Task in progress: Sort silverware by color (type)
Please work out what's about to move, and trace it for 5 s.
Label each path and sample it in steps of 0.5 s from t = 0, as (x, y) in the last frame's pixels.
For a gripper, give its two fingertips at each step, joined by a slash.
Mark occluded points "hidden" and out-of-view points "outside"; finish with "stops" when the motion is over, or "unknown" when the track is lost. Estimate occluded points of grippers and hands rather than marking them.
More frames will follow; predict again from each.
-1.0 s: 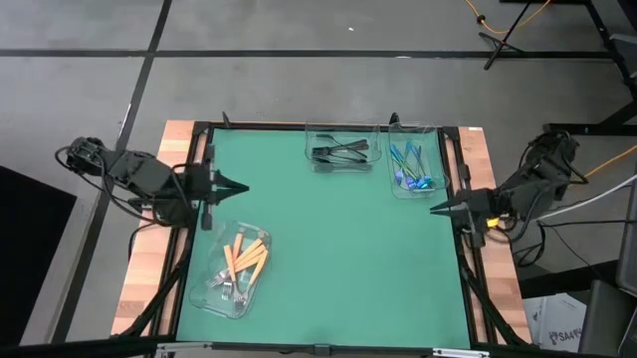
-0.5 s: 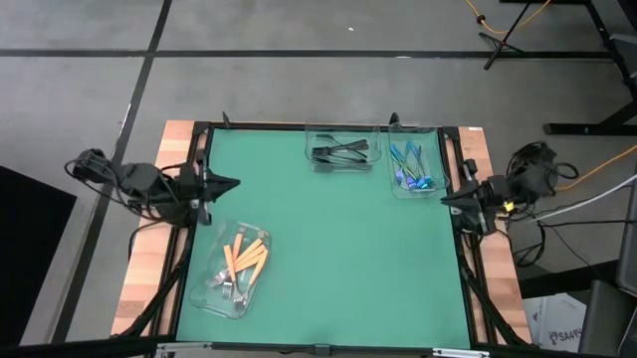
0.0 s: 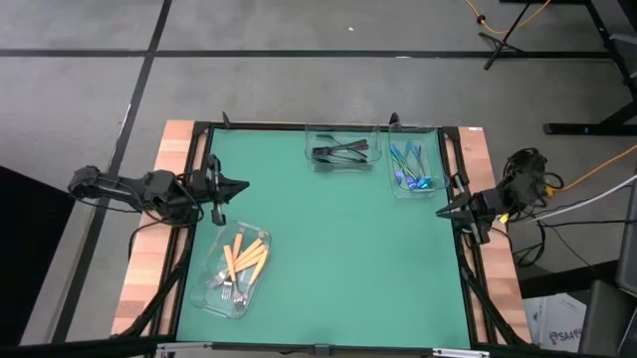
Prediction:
robot's right gripper: (438, 216)/(437, 214) (431, 224)/(430, 222) (425, 229)/(425, 228) (417, 234)/(417, 232) (413, 229)/(413, 228) (406, 219)/(406, 217) (403, 213)/(403, 212) (400, 210)/(400, 208) stops

